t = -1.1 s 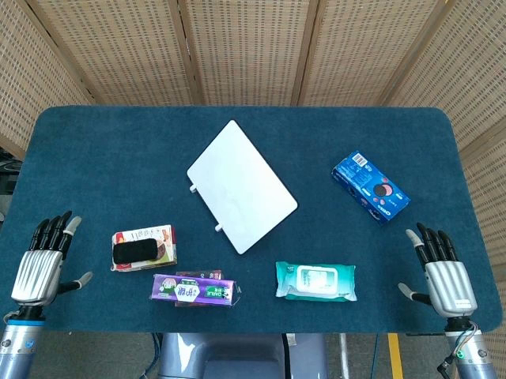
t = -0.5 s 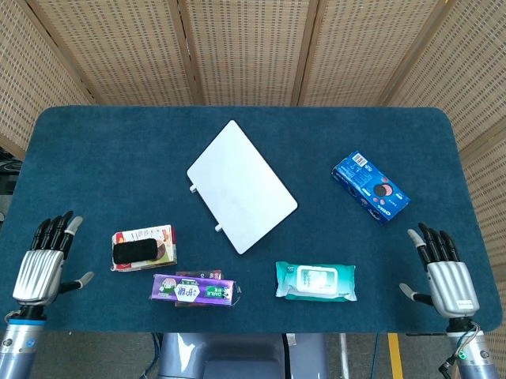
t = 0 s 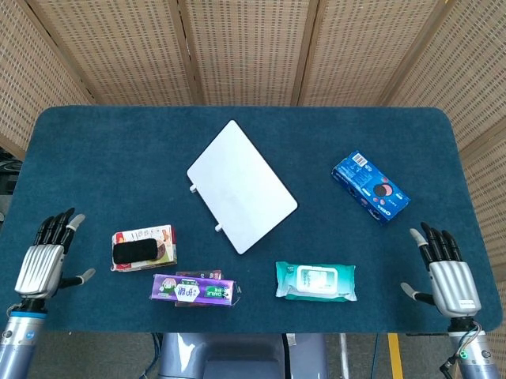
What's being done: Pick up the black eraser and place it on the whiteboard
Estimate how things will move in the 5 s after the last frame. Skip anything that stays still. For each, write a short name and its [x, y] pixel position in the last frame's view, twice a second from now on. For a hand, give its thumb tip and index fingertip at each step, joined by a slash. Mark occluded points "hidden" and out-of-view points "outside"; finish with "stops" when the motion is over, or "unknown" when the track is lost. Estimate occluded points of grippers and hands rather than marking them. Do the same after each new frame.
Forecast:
black eraser: [135, 251] [135, 251] [135, 251] [135, 251] [135, 251] [135, 251] [136, 250] [135, 234] [150, 209] [177, 184] [203, 178]
left robot hand: [94, 270]/[84, 216] [109, 268]/[107, 224] [117, 267]/[118, 230] [126, 265]/[129, 231] [135, 264]/[138, 234] [138, 263]/[141, 235] [140, 261]/[142, 237] [139, 246]/[141, 222] [154, 221]/[156, 197] [177, 196]/[182, 172] [201, 188]/[208, 167]
right robot hand: [402, 283]/[411, 230] [402, 283]/[411, 229] [401, 284]/[410, 230] [400, 285]/[409, 231] [399, 286]/[408, 232] [399, 287]/[407, 232] [399, 287]/[406, 233] [398, 287]/[407, 233] [401, 286]/[409, 232] [404, 283]/[416, 229] [408, 280]/[422, 225]

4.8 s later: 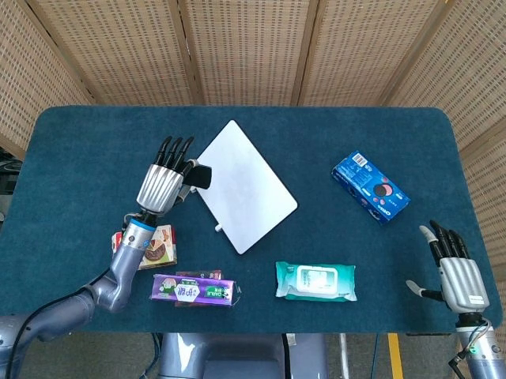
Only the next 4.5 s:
black eraser: [193, 174] [217, 182] [232, 187] stops
purple toothpaste box: [194, 290] [199, 291] [203, 294] stops
left robot hand: [191, 186]/[198, 164] [216, 193]/[223, 172] [230, 197]/[238, 176] [232, 198]/[241, 177] [231, 198]/[239, 177] [230, 199]/[238, 177] [230, 199]/[239, 171] [223, 202]/[234, 162] [187, 218]/[188, 171] [119, 254]/[113, 201]

